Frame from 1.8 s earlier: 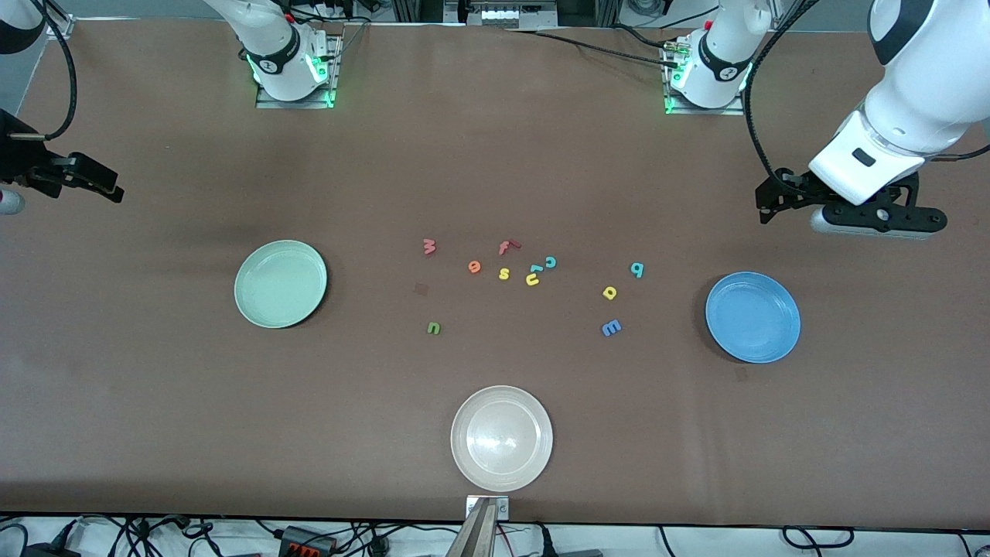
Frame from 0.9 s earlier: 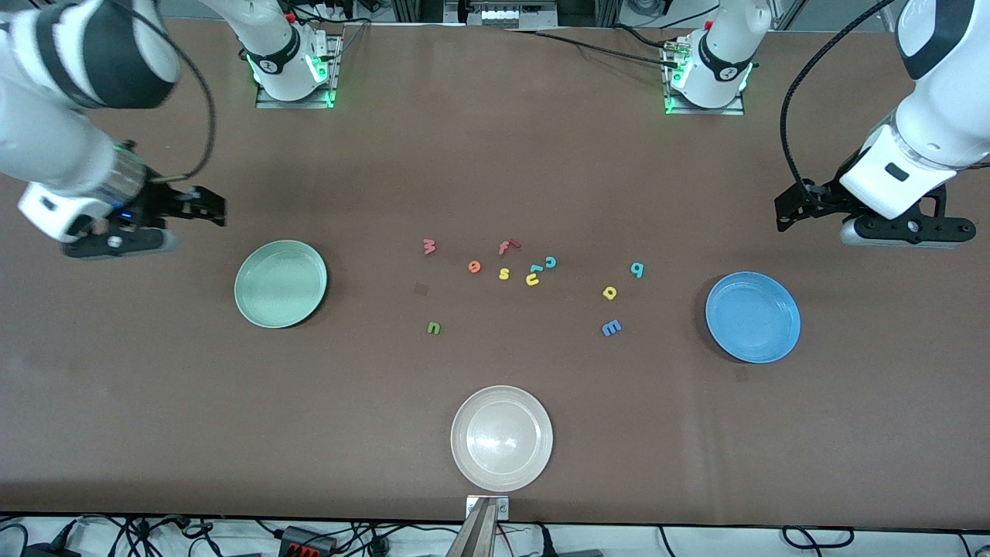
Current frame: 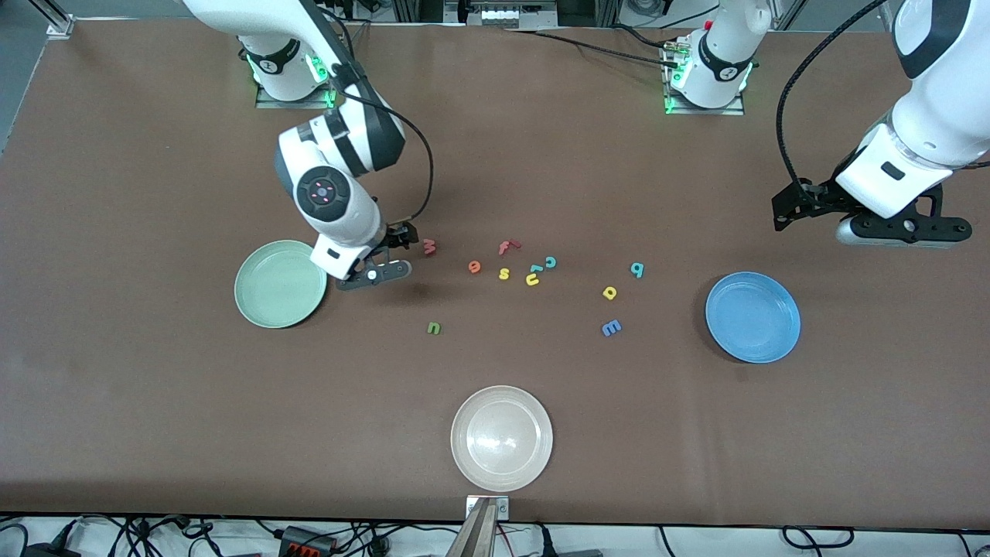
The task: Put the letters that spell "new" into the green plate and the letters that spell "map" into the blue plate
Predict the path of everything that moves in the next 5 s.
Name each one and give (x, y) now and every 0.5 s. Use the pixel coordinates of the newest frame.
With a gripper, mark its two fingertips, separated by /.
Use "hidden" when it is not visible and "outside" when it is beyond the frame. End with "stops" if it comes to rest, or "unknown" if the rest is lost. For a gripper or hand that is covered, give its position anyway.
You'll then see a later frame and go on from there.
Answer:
red letter w: (430, 246) hidden hidden (430, 246) (430, 246) (430, 246) hidden hidden hidden (283, 296) hidden
robot's right gripper: (361, 256)/(403, 246) (385, 259)/(425, 252) (407, 249)/(440, 247) (418, 243)/(445, 242) (419, 243)/(443, 241) (419, 243)/(443, 241) (420, 243)/(440, 242) (418, 250)/(429, 250) (330, 275)/(341, 276) (275, 279)/(286, 279) (275, 287)/(295, 288)

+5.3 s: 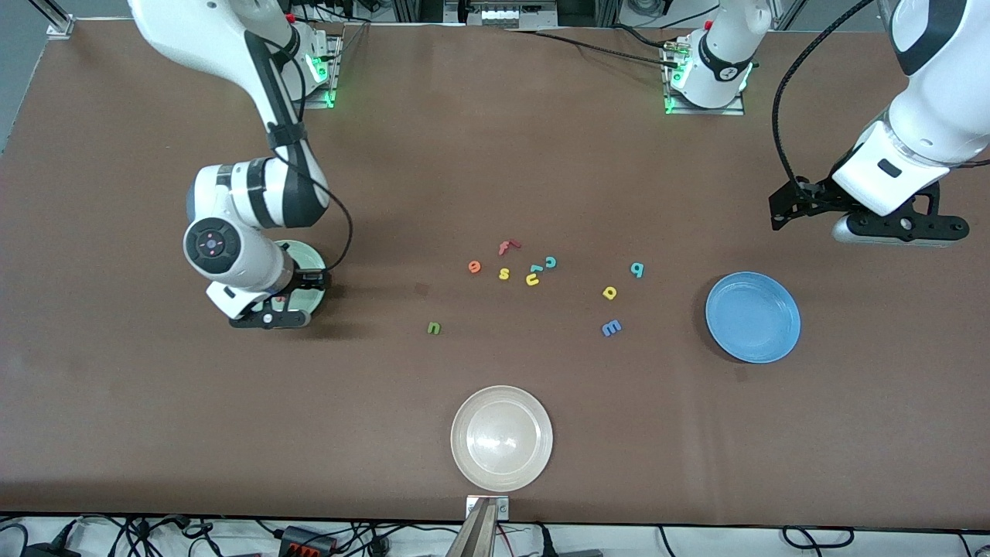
robot's left gripper: (775, 225)/(836, 228) (733, 234)/(791, 241) (678, 264)/(728, 277) (598, 290)/(634, 318) (598, 308)/(623, 339) (599, 313)/(614, 332) (603, 320)/(610, 329) (631, 326)/(639, 336) (725, 310)/(736, 319) (719, 301)/(728, 308) (694, 291)/(726, 312)
robot's right gripper: (283, 287)/(319, 286) (367, 279)/(409, 271) (419, 276)/(459, 269) (439, 271)/(476, 270) (452, 262)/(487, 265) (452, 264)/(483, 267) (457, 265)/(487, 268) (458, 264)/(488, 267) stops

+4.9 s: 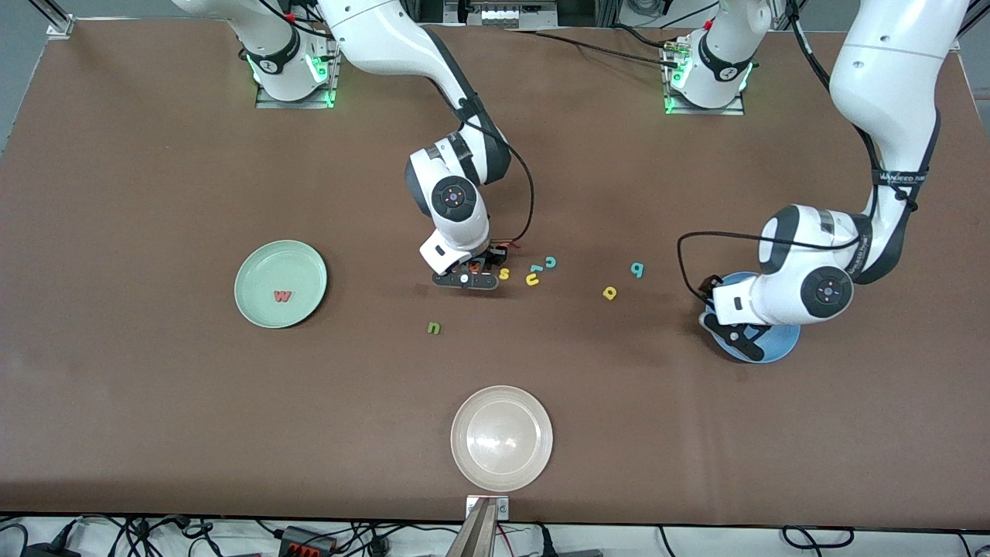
yellow letter a: (609, 292) (609, 292) hidden hidden (609, 292) hidden hidden hidden (735, 313) stops
robot's left gripper: (706, 295)/(732, 314) (629, 274)/(664, 298) (606, 280)/(637, 306) (600, 282)/(622, 303) (608, 291)/(617, 299) (656, 304)/(667, 310) (733, 305)/(744, 311) (723, 301)/(746, 314) (631, 264)/(672, 276) (625, 264)/(663, 274) (627, 266)/(653, 272)
robot's right gripper: (464, 264)/(487, 266) (469, 267)/(482, 267) (437, 276)/(449, 277) (337, 274)/(350, 274) (304, 269)/(317, 269) (289, 275)/(302, 275) (279, 284)/(311, 283) (345, 303)/(388, 297) (385, 311)/(427, 315) (404, 323)/(440, 326) (417, 321)/(444, 324)

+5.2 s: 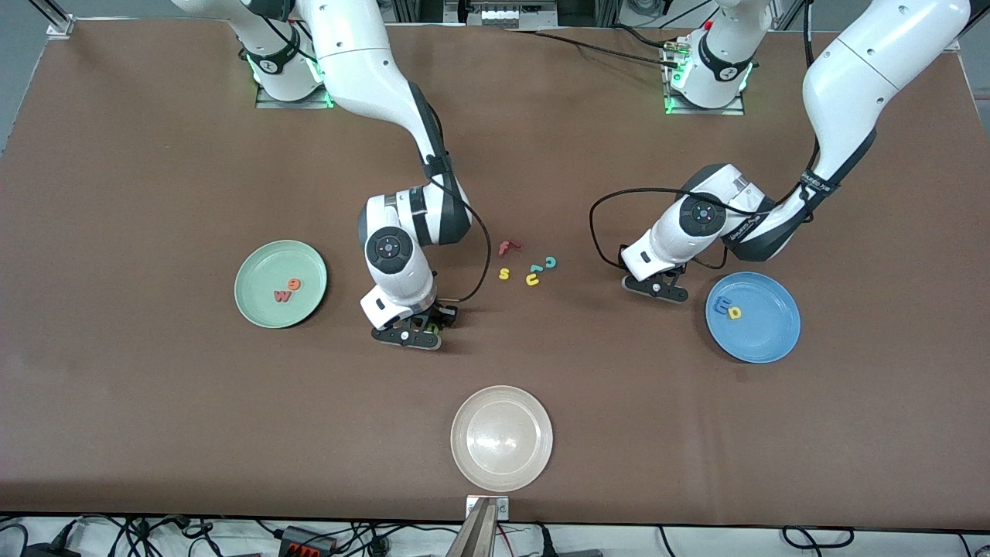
robot's left gripper: (628, 267)/(651, 272) (635, 271)/(646, 274) (673, 287)/(685, 291) (734, 299)/(746, 305) (736, 299)/(755, 310) (714, 289)/(755, 311) (750, 267)/(801, 289) (790, 258)/(845, 268) (816, 244)/(875, 243) (802, 232)/(857, 230) (806, 217)/(864, 220)
robot's right gripper: (418, 323)/(439, 326) (420, 325)/(434, 327) (407, 314)/(418, 314) (318, 284)/(330, 282) (285, 266)/(297, 264) (299, 271)/(310, 269) (290, 277)/(306, 274) (278, 281)/(319, 274) (274, 298)/(316, 290) (277, 297)/(322, 292) (253, 287)/(302, 283)

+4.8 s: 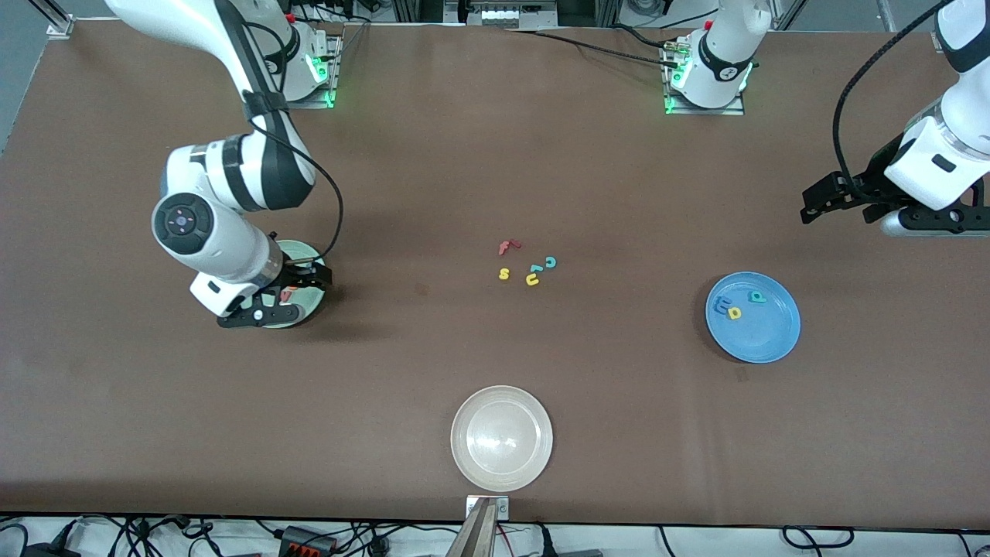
robot's right gripper: (272, 290)/(319, 286) (174, 276)/(228, 277) (42, 243)/(103, 251) (24, 222)/(84, 227) (23, 205)/(85, 209) (48, 191)/(107, 195) (51, 179)/(109, 184) (51, 176)/(109, 180) (42, 174)/(103, 180) stops

